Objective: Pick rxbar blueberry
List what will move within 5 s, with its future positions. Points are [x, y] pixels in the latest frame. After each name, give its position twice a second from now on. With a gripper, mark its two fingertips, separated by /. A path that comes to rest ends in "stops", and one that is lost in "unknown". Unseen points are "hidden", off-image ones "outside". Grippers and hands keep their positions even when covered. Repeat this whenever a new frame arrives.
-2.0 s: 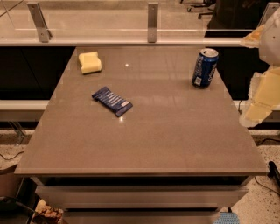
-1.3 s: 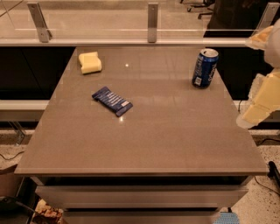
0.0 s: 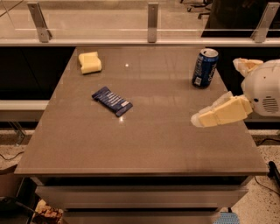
robot gripper: [194, 121]/[235, 62] [180, 120]/[221, 66] [169, 120]/[210, 69] [162, 123]/[203, 73] [154, 126]/[194, 78] [143, 128]/[182, 81] [133, 130]/[170, 84] [123, 130]/[160, 85] [115, 129]/[150, 87] [107, 124]/[142, 83] [105, 122]/[139, 82]

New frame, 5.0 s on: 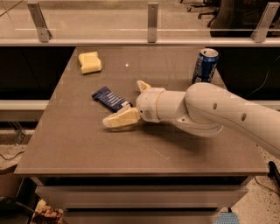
blue rxbar blueberry bar: [112, 101] [112, 101] [112, 101] [112, 101] [112, 101] [112, 101] [111, 101] [113, 99] [115, 98] [118, 93] [122, 81]
robot gripper: [105, 122]/[139, 82] [99, 119]/[136, 82] [94, 118]/[135, 82] [92, 117]/[135, 83] [92, 117]/[136, 84] [93, 112]/[124, 89] [98, 105]/[114, 92] [102, 102]/[116, 91] [105, 101]/[119, 90] [109, 96]/[121, 85] [114, 84]/[125, 72]

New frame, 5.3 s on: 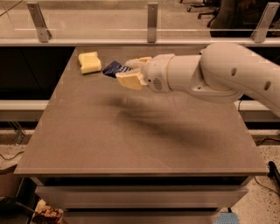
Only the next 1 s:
blue rxbar blueberry bar: [124, 73] [129, 63] [135, 54]
robot gripper: [117, 76]/[127, 64] [123, 67]/[132, 54] [129, 57]/[137, 45]

